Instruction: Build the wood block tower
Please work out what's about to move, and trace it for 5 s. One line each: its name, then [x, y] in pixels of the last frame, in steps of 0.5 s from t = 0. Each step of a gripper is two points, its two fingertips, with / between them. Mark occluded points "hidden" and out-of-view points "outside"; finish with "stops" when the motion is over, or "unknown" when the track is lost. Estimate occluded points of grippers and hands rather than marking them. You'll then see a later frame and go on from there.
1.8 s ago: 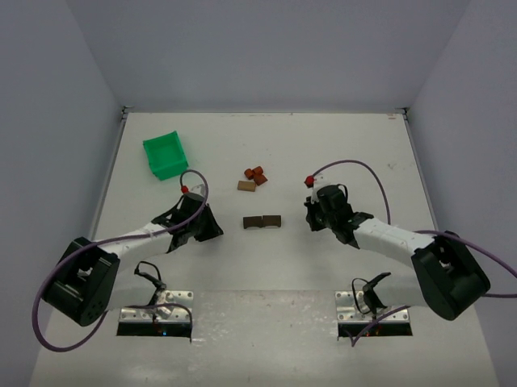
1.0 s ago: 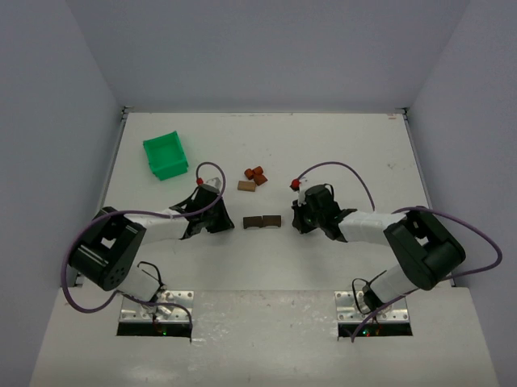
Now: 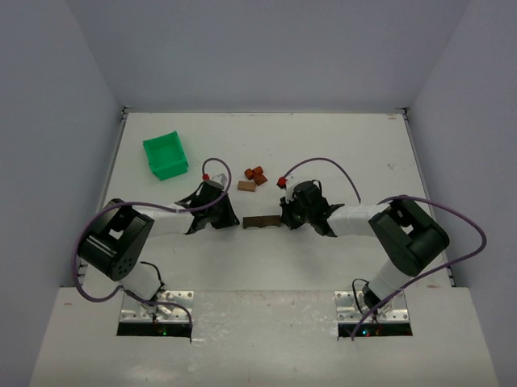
robot's left gripper: [239, 222]/[239, 222] [239, 222]/[239, 222] [231, 217]/[231, 217] [195, 170]/[222, 162] [190, 180]/[218, 173] [193, 185]/[220, 179] stops
robot's right gripper: [281, 220]/[281, 220] [281, 220]/[281, 220] [291, 216]/[292, 216] [290, 198]/[316, 190] [282, 207]/[306, 197] [256, 189]/[280, 178] [244, 180]/[257, 170] [243, 177]/[251, 170] [246, 177]/[253, 171] [249, 177]/[253, 173] [241, 173]/[245, 169]

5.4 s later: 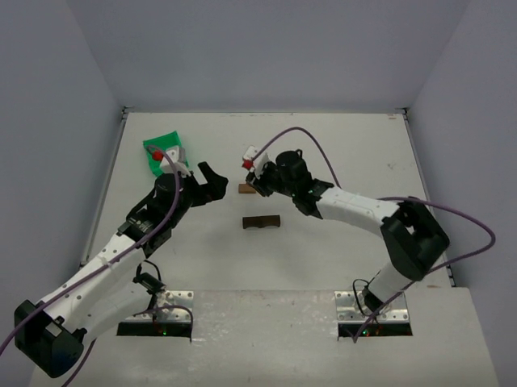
red-brown wooden cylinder: hidden [278, 235] [279, 228] [279, 227] [279, 225] hidden [254, 221] stops
robot's left gripper: [200, 184]/[226, 180] [245, 202]/[262, 210] [263, 223]/[278, 230] [274, 224]/[281, 228] [276, 224]/[280, 226] [258, 210]/[263, 211] [252, 220]/[258, 221] [254, 216]/[260, 218] stops
robot's right gripper: [248, 181]/[251, 176] [275, 239]/[276, 232] [274, 232]/[276, 225] [274, 230]/[276, 224] [274, 231]/[278, 218] [292, 215]/[316, 200] [320, 209]/[349, 207] stops

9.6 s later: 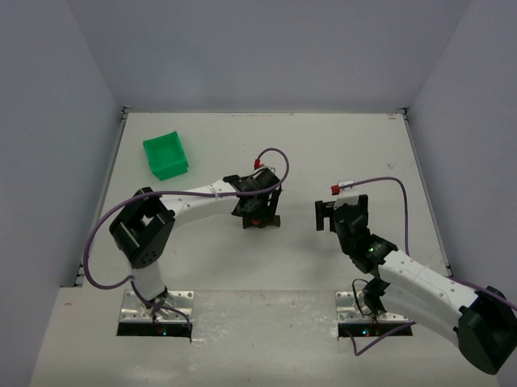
red-brown wooden cylinder: hidden hidden hidden [260, 168] hidden hidden [253, 181] [253, 199] stops
robot's left gripper: [247, 214]/[267, 220] [234, 187]/[263, 189] [198, 172]/[224, 164] [193, 179]/[218, 171] [192, 179]/[216, 171] [194, 179]/[218, 172] [216, 184]/[234, 184] [246, 203]/[253, 210] [251, 205]/[256, 210] [252, 203]/[254, 204] [254, 201]/[256, 205]
robot's right gripper: [321, 210]/[349, 208] [317, 212]/[345, 208] [273, 173]/[299, 168] [252, 172]/[273, 162] [255, 171]/[264, 166] [256, 169]/[261, 166] [253, 188]/[256, 182] [253, 205]/[254, 197] [251, 206]/[253, 198] [251, 204]/[253, 197] [253, 216]/[264, 187]

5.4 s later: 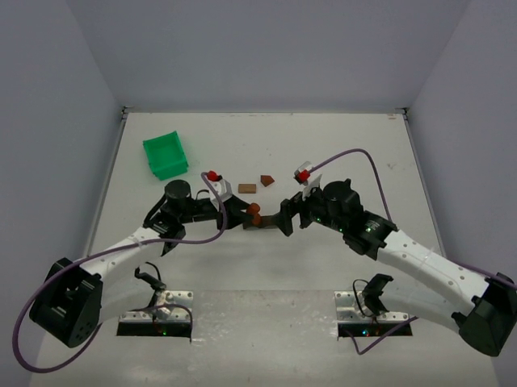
red-brown wooden cylinder: [253, 210] [254, 211] [256, 212] [256, 211] [255, 209] [255, 202] [260, 207] [265, 212] [268, 216] stops
robot's left gripper: [253, 209]/[254, 215] [256, 212]/[257, 218] [257, 212]/[258, 219] [257, 212]/[258, 219] [256, 210]/[257, 217] [252, 197]/[258, 226] [240, 188]/[255, 211] [209, 185]/[234, 185] [194, 187]/[221, 182] [195, 186]/[222, 182] [198, 186]/[225, 183]
robot's right gripper: [270, 217]/[290, 201] [259, 216]/[274, 209] [255, 215]/[266, 211] [253, 212]/[261, 209] [253, 211]/[258, 209] [254, 203]/[258, 200] [270, 201]/[270, 194] [269, 218]/[267, 212] [271, 222]/[270, 216] [270, 222]/[269, 217] [268, 219]/[267, 213]

